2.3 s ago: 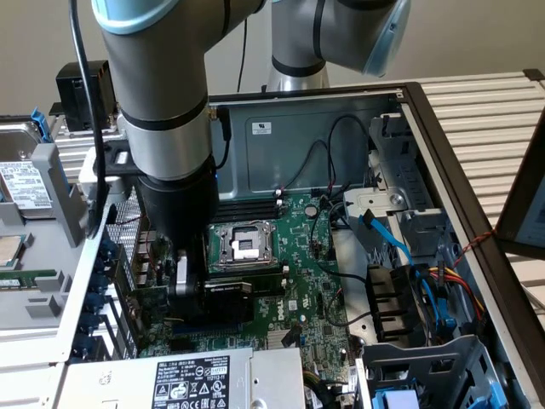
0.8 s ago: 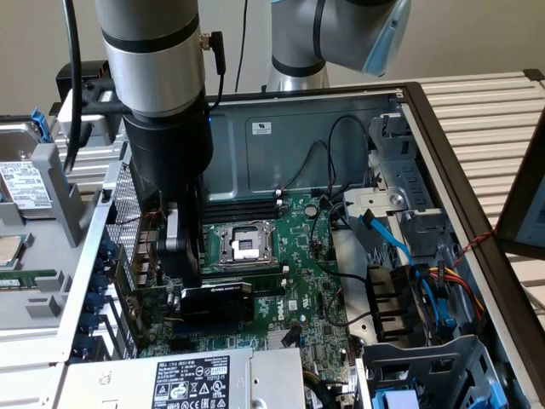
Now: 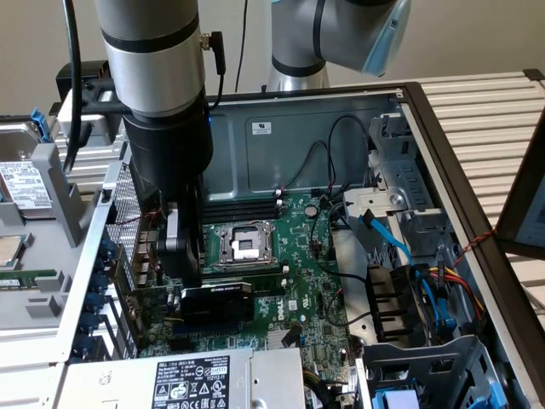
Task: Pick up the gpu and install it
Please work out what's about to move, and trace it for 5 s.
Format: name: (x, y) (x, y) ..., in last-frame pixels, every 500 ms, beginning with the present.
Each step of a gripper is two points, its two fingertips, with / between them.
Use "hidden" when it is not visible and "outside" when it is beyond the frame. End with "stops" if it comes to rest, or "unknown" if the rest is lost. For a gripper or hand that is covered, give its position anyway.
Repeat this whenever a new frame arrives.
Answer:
black robot gripper: (192, 286)/(195, 250) (193, 282)/(195, 257) (194, 277)/(195, 264) (193, 273)/(194, 268) (188, 273)/(189, 268) (188, 277)/(189, 272) (189, 280)/(190, 276) (189, 282)/(190, 278) (189, 284)/(190, 280) stops

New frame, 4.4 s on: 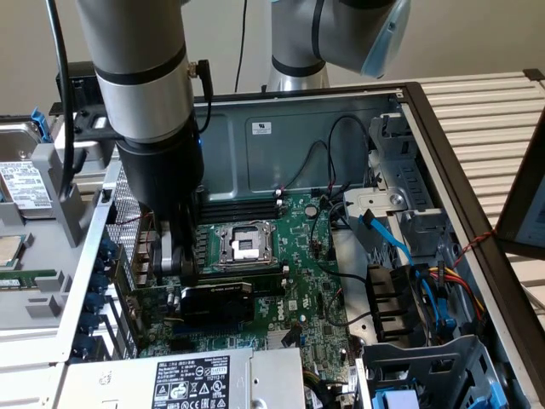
black robot gripper: (189, 285)/(190, 281) (188, 287)/(189, 282) (187, 288)/(188, 284) (187, 289)/(188, 285) (187, 290)/(188, 286) (187, 289)/(188, 285) (187, 286)/(187, 282) (191, 283)/(192, 278) (194, 277)/(195, 273) (193, 272)/(194, 268) (197, 270)/(198, 266)

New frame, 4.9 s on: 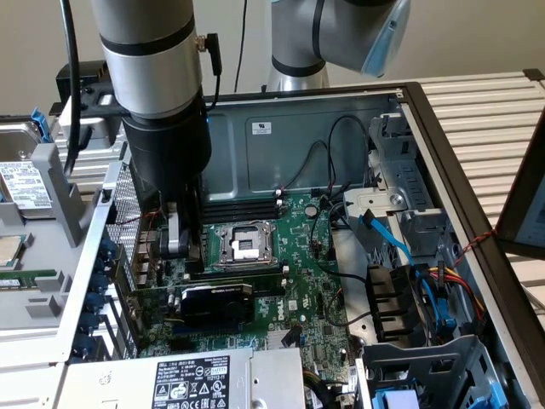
black robot gripper: (194, 270)/(195, 266) (208, 270)/(209, 266) (216, 272)/(217, 268) (216, 278)/(216, 273) (214, 282)/(215, 278) (213, 286)/(214, 282) (213, 290)/(214, 285) (212, 290)/(213, 285) (210, 284)/(211, 280) (207, 275)/(208, 270) (204, 271)/(205, 267)

